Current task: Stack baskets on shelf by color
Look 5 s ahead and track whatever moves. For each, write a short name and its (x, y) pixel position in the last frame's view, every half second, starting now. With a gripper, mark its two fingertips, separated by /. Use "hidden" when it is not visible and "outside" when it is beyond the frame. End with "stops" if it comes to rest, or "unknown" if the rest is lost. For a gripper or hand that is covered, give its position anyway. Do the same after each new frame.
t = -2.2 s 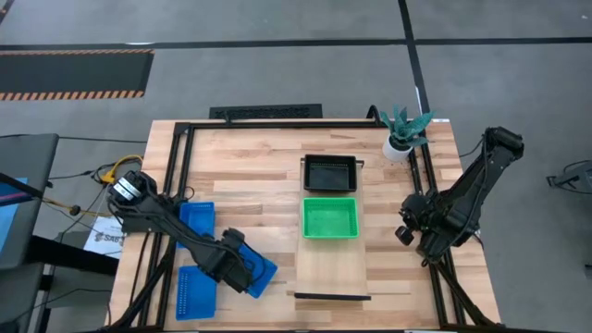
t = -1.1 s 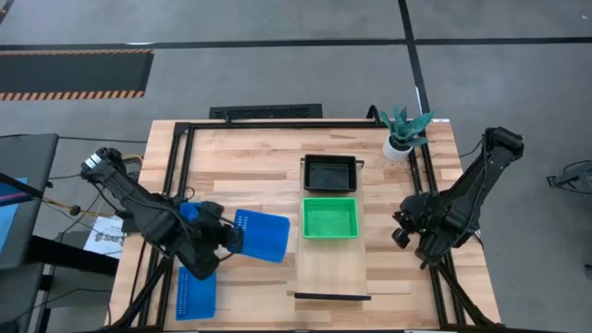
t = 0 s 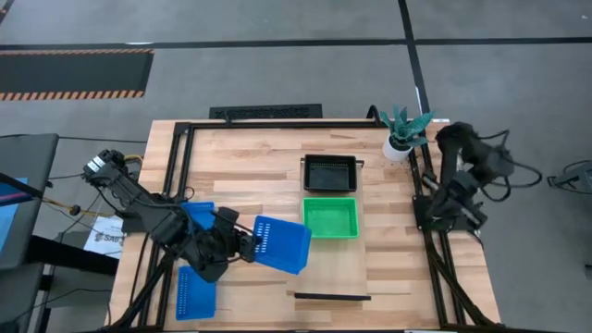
blue plastic basket: (281, 245) (306, 258) (321, 266) (326, 268) (330, 269) stops
robot's left gripper: (262, 239)/(262, 239) (286, 256)/(286, 256) (302, 265)/(303, 265) (303, 269)/(307, 269) (305, 271)/(314, 272) (235, 244)/(246, 252) (202, 247)/(206, 260) (198, 231)/(210, 236) (202, 227)/(215, 229) (211, 221)/(223, 224) (212, 227)/(218, 228)
robot's right gripper: (426, 216)/(426, 216) (423, 242)/(422, 242) (423, 243)/(422, 241) (423, 243)/(421, 242) (422, 244)/(420, 242) (422, 244)/(420, 242) (420, 243)/(418, 241) (417, 240)/(415, 238) stops

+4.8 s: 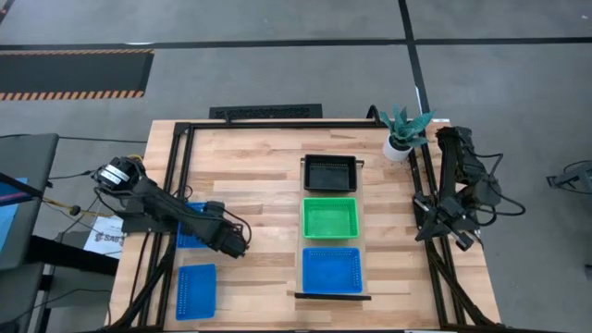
blue plastic basket: (196, 225) (200, 223) (233, 212) (273, 220) (309, 243) (327, 259) stops
robot's left gripper: (209, 226)/(221, 227) (216, 228)/(217, 228) (246, 225)/(246, 225) (277, 232)/(277, 232) (306, 271)/(306, 271) (323, 286)/(323, 286) (324, 281)/(324, 281) (322, 279)/(322, 279) (323, 278)/(323, 280) (319, 276)/(319, 288) (258, 279)/(264, 287)

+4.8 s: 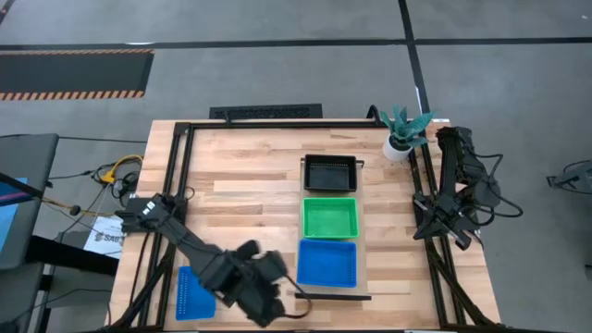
blue plastic basket: (196, 291) (196, 291) (196, 291) (198, 289) (200, 286) (215, 277) (250, 259) (285, 242) (313, 247) (320, 252) (323, 255)
robot's left gripper: (277, 276)/(281, 286) (237, 295)/(245, 300) (206, 298)/(215, 299) (210, 293)/(219, 295) (214, 296)/(222, 297) (217, 294)/(217, 294) (254, 282)/(254, 282) (283, 261)/(283, 261) (308, 266)/(308, 266) (316, 279)/(316, 279) (314, 277)/(314, 277)

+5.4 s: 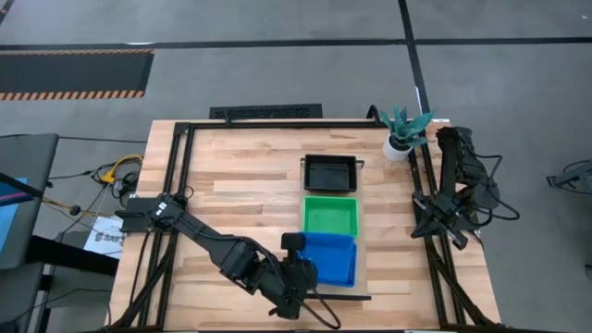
robot's left gripper: (312, 275)/(312, 277) (313, 267)/(312, 280) (318, 261)/(317, 277) (307, 240)/(306, 256) (275, 231)/(273, 246) (238, 219)/(232, 230) (234, 224)/(228, 235) (218, 238)/(209, 248) (213, 243)/(204, 252) (205, 249)/(195, 258) (208, 249)/(199, 257)
robot's right gripper: (412, 236)/(411, 235) (412, 236)/(411, 235) (412, 218)/(411, 217) (423, 224)/(421, 222) (441, 198)/(439, 196) (434, 220)/(432, 218) (439, 254)/(436, 252) (442, 272)/(440, 271) (394, 243)/(393, 241) (374, 221)/(373, 218) (371, 207)/(370, 204)

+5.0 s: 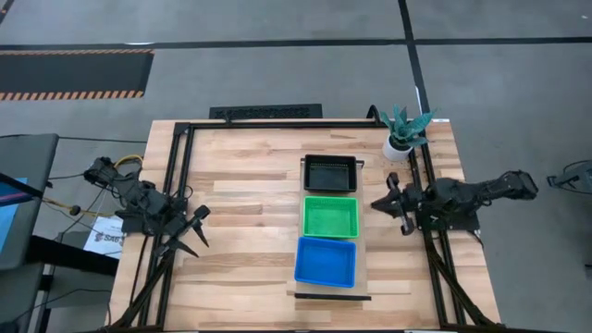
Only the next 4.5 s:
robot's left gripper: (208, 249)/(199, 257) (209, 250)/(200, 259) (219, 236)/(213, 246) (214, 243)/(207, 252) (222, 231)/(216, 241) stops

